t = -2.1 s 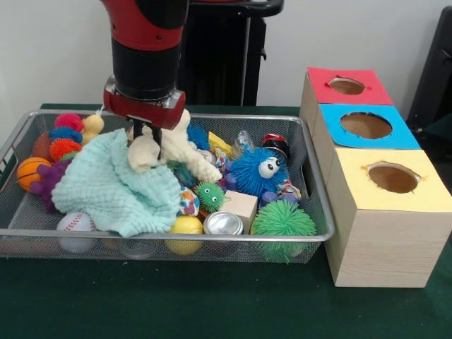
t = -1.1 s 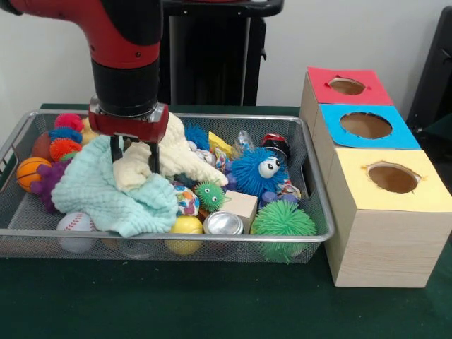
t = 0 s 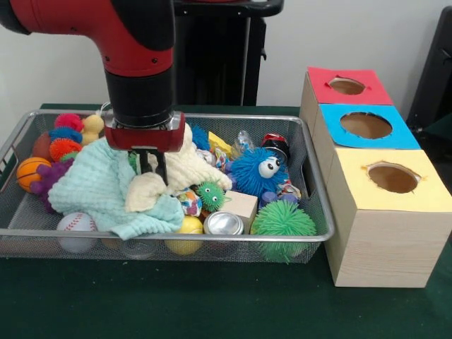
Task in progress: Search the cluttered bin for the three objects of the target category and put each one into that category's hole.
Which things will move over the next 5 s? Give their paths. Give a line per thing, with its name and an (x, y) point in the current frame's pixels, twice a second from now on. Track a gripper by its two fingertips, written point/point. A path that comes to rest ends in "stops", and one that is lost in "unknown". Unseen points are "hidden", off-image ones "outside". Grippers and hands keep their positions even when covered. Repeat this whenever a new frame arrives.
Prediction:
cream cloth: (174, 166) (180, 169) (182, 170) (181, 165) stops
gripper: (152, 188)/(151, 188) (171, 191)/(161, 191) (182, 190)/(154, 191) (181, 175)/(153, 176) (195, 141)/(165, 141) (267, 128)/(241, 130) (311, 128)/(289, 131) (294, 120)/(273, 122) (277, 112)/(256, 113) (269, 117)/(248, 118) (256, 125)/(236, 125)

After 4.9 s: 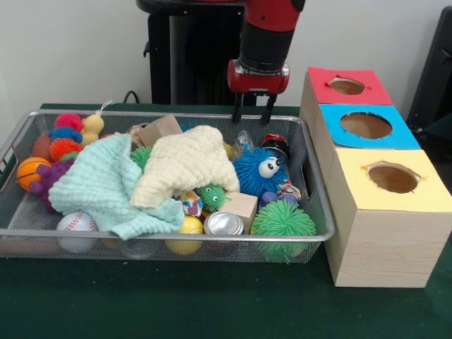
gripper: (258, 124)/(238, 124) (253, 128)/(232, 128) (251, 130)/(231, 130) (249, 153)/(229, 153) (249, 162)/(229, 161) (247, 162)/(239, 162) (246, 162)/(240, 162) (246, 162)/(240, 162) (245, 160)/(239, 160) (245, 158)/(239, 157) (246, 154)/(240, 153)

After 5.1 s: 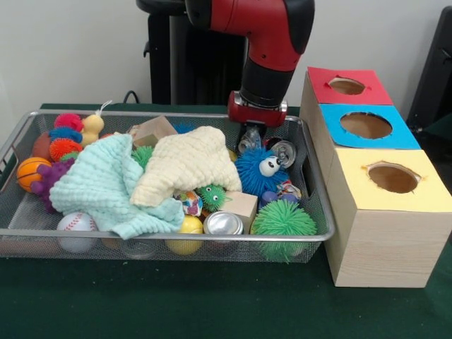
crushed clear plastic bottle: (251, 143) (254, 129) (253, 117) (253, 103) (256, 88) (271, 80) (299, 78) (309, 78) (316, 75) (328, 69) (340, 71)
gripper: (247, 153)/(241, 152) (248, 136)/(242, 135) (247, 124)/(241, 123) (247, 113)/(241, 112) (250, 100)/(244, 99) (263, 92)/(256, 90) (293, 90)/(286, 89) (301, 88)/(294, 87) (306, 87)/(300, 86) (320, 78)/(314, 77) (331, 74)/(324, 73)

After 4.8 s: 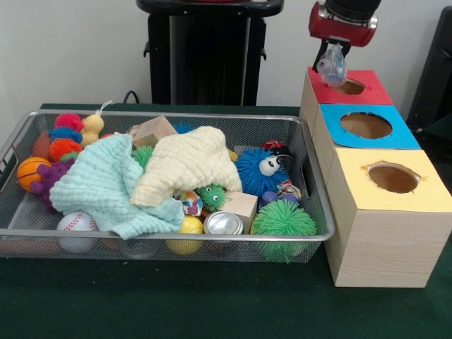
crushed clear plastic bottle: (333, 66) (347, 77) (367, 95) (370, 99) (371, 99) (371, 99) (363, 102) hidden hidden hidden hidden
gripper: (326, 73)/(319, 72) (340, 87)/(334, 86) (358, 106)/(351, 105) (360, 108)/(354, 107) (360, 108)/(353, 107) (360, 108)/(353, 107) (364, 110)/(341, 105) (361, 113)/(337, 107) (357, 112)/(332, 106) (317, 105)/(290, 98) (274, 114)/(248, 106)

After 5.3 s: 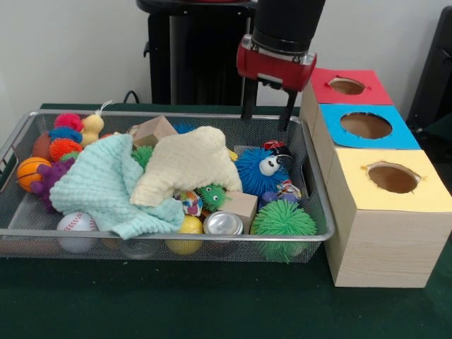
cream cloth: (185, 165) (185, 165) (185, 165) (185, 165) (182, 164) (179, 163) (173, 161) (169, 160) (176, 161) (180, 163) (183, 165)
gripper: (272, 129)/(246, 122) (284, 157)/(260, 151) (285, 159)/(261, 153) (265, 163)/(242, 157) (226, 160)/(203, 153) (211, 155)/(189, 148) (186, 150)/(164, 142) (155, 139)/(155, 139) (186, 143)/(186, 143) (194, 125)/(194, 125) (224, 92)/(224, 92)

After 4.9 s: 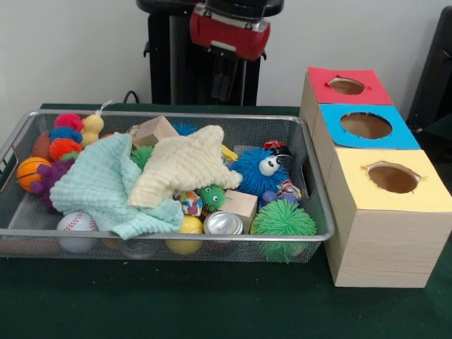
gripper: (216, 95)/(216, 95) (255, 89)/(255, 89) (221, 105)/(221, 105) (199, 111)/(199, 111) (199, 112)/(199, 112) (202, 105)/(202, 105) (206, 89)/(206, 89) (212, 96)/(212, 96) (222, 111)/(222, 111) (223, 111)/(223, 111) (226, 89)/(226, 89)

